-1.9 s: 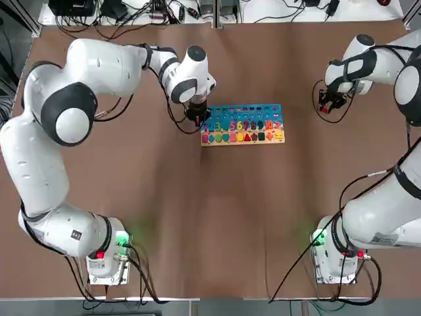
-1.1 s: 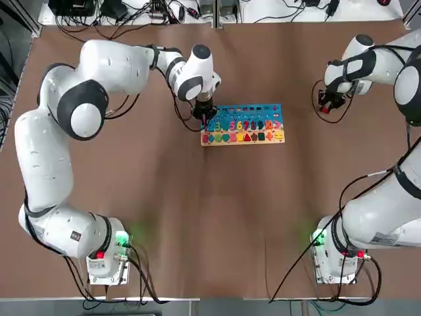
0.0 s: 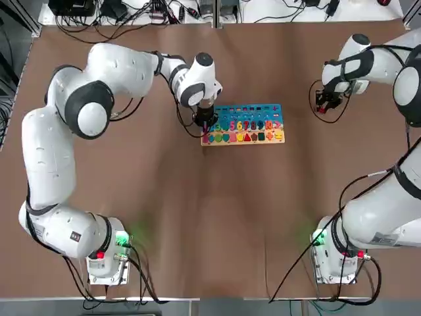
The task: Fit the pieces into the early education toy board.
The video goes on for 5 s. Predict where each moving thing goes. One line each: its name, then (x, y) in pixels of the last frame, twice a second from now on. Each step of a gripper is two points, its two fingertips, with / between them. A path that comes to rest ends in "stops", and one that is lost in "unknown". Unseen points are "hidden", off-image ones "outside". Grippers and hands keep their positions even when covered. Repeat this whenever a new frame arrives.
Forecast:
red minus sign piece: (322, 111) (302, 106) (282, 111) (279, 113) (277, 115) stops
left gripper: (203, 128)/(209, 126) (203, 128)/(209, 126) (203, 127)/(209, 126) (201, 125)/(210, 124) (200, 124)/(211, 123) (199, 118)/(212, 117) (181, 81)/(198, 79) (153, 43)/(172, 40) outside outside outside
right gripper: (318, 109)/(326, 113) (299, 105)/(307, 108) (279, 110)/(287, 113) (276, 112)/(284, 115) (273, 113)/(281, 116) stops

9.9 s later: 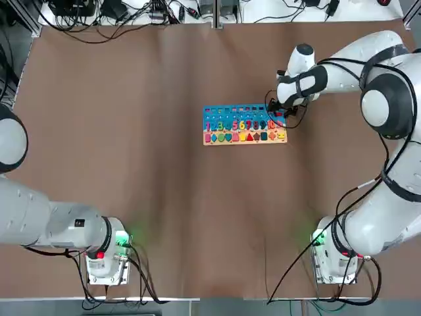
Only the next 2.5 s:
right gripper: (272, 113)/(285, 117) (273, 113)/(286, 118) (273, 112)/(287, 118) (274, 103)/(291, 109) (295, 62)/(313, 70) outside

